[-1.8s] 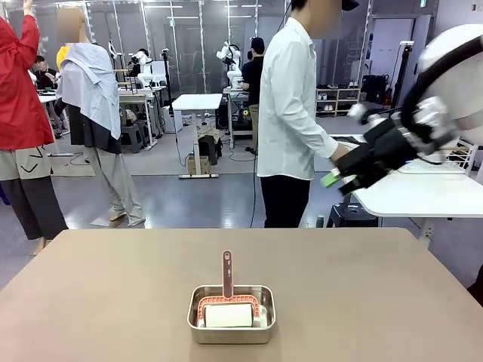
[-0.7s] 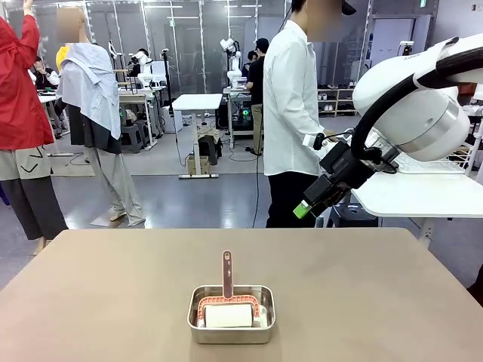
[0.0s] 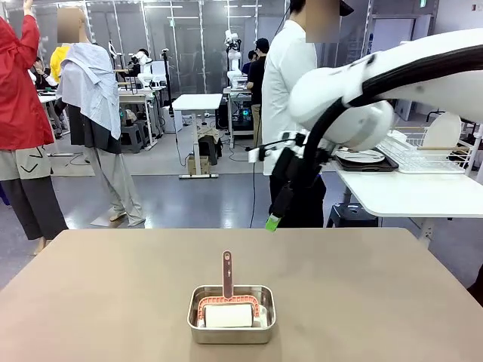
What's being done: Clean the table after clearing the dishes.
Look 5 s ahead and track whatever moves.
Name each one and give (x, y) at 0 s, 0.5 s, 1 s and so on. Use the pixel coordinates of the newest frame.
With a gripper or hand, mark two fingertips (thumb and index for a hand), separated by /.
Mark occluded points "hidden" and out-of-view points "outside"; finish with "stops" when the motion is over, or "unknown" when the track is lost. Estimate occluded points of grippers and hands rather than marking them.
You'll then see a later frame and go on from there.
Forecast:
pink lint roller: (228, 301) (228, 301) (228, 301) (228, 301) (228, 301) (228, 302) (228, 302) (232, 283) (242, 238) (263, 199) (291, 191)
dark dish cloth: hidden hidden hidden hidden (360, 123) (356, 124) (354, 115) (353, 109) hidden hidden hidden
white utensil: (360, 157) (359, 156) hidden hidden (354, 120) (353, 115) (368, 112) (377, 110) hidden hidden (395, 139)
hand on the left: outside (357, 154)/(353, 156) outside outside (351, 120)/(350, 126) (352, 118)/(351, 124) (366, 115)/(366, 120) (374, 113)/(375, 118) outside outside (355, 152)/(350, 155)
hand on the right: outside outside outside outside (356, 112)/(361, 116) (353, 112)/(358, 115) (343, 106)/(348, 109) (337, 103)/(342, 106) outside outside outside
robot's right gripper: (277, 219)/(269, 229) (252, 226)/(252, 237) (237, 244)/(239, 251) (232, 261)/(234, 266) (229, 274)/(231, 274) (228, 282)/(228, 282) (231, 282)/(231, 282) (231, 279)/(231, 279) (240, 229)/(237, 229) (278, 182)/(274, 180) (308, 179)/(303, 176)

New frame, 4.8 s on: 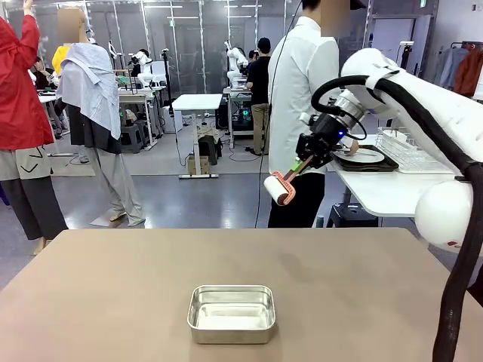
pink lint roller: (285, 183) (300, 204) (309, 225) (312, 240) (307, 248) (301, 256) (294, 264) (312, 267) (349, 268) (391, 268) (418, 260)
white plate: (359, 155) (359, 155) (359, 155) (359, 155) (359, 155) (359, 155) (359, 155) (359, 155) (359, 155) (359, 155) (341, 146)
dark dish cloth: hidden hidden (359, 110) (354, 111) hidden hidden hidden hidden (337, 126) (342, 124) hidden
white utensil: (361, 152) hidden (349, 110) hidden hidden hidden (362, 115) (380, 118) (389, 131) (389, 136) (389, 136)
hand on the left: (355, 152)/(350, 155) outside (352, 112)/(353, 117) (348, 114)/(348, 119) (351, 114)/(351, 119) (357, 114)/(357, 119) (362, 115)/(363, 119) (382, 113)/(383, 119) (390, 121)/(389, 128) (372, 155)/(367, 161) (364, 144)/(360, 151)
hand on the right: outside outside (348, 94)/(349, 100) outside outside outside outside outside (331, 118)/(335, 121) outside outside
robot's right gripper: (299, 173)/(295, 170) (315, 196)/(311, 192) (325, 213)/(320, 209) (332, 242)/(327, 237) (329, 227)/(324, 222) (314, 242)/(309, 237) (309, 258)/(304, 253) (329, 261)/(324, 256) (370, 262)/(365, 257) (406, 258)/(400, 254) (433, 248)/(424, 246)

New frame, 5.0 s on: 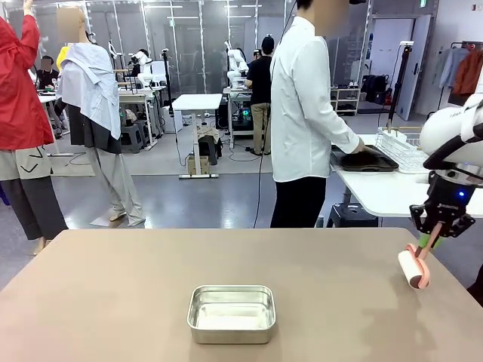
pink lint roller: (418, 260) (408, 240) (412, 246) (412, 246) (412, 246) (375, 216) (296, 232) (242, 262) (248, 260) (244, 271) (230, 286)
white plate: (341, 146) (352, 129) (358, 131) (362, 127) (366, 124) hidden hidden hidden hidden hidden hidden
dark dish cloth: hidden (366, 120) (355, 115) (361, 115) (367, 115) (350, 123) hidden hidden hidden hidden hidden
hand on the left: (364, 144)/(360, 151) (355, 124)/(354, 130) (358, 127)/(358, 134) (363, 123)/(362, 130) (368, 120)/(366, 127) outside outside outside outside outside outside
hand on the right: outside (355, 115)/(359, 119) (342, 106)/(345, 110) (347, 107)/(351, 111) (352, 108)/(356, 112) outside outside outside outside outside outside
robot's right gripper: (433, 248)/(424, 246) (422, 227)/(414, 226) (425, 232)/(417, 231) (425, 232)/(417, 231) (425, 232)/(417, 231) (390, 203)/(383, 205) (298, 210)/(294, 215) (251, 242)/(251, 250) (255, 240)/(255, 247) (250, 255)/(250, 262) (233, 268)/(233, 274)

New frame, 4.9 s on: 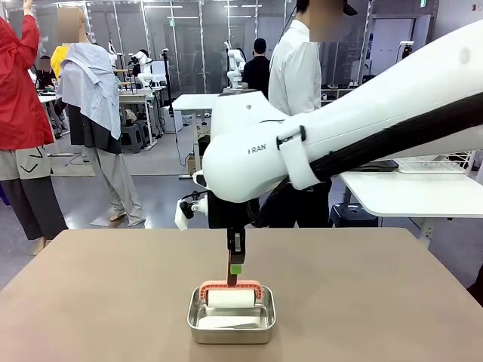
hand on the left: outside outside outside (203, 199)/(198, 204) (205, 199)/(202, 204) outside (204, 213)/(200, 217) (202, 215)/(198, 221) (188, 213)/(186, 219) (192, 214)/(190, 220) (197, 214)/(194, 220)
hand on the right: outside outside outside (285, 190)/(285, 196) (294, 199)/(294, 205) (304, 216)/(305, 222) (304, 216)/(306, 223) (275, 220)/(277, 226) (278, 218)/(280, 224) stops
robot's right gripper: (235, 266)/(235, 272) (232, 274)/(232, 279) (232, 265)/(232, 282) (237, 252)/(237, 274) (238, 247)/(237, 270) (238, 247)/(237, 271) (238, 247)/(237, 271) (252, 229)/(246, 248) (344, 221)/(326, 219) (454, 277)/(438, 250) (466, 297)/(467, 264)

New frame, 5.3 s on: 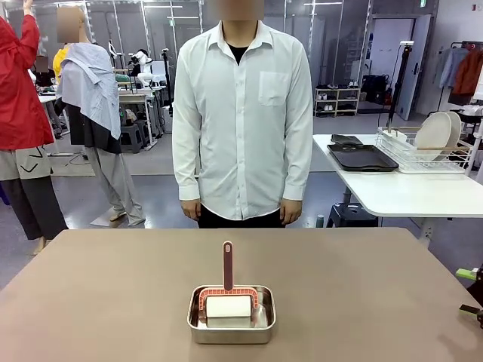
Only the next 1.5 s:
hand on the left: (199, 214)/(197, 220) (197, 217)/(195, 223) (191, 219)/(188, 225) (186, 219)/(183, 226)
hand on the right: (281, 218)/(283, 224) (266, 196)/(266, 202) (238, 126)/(235, 131) (223, 69)/(219, 72)

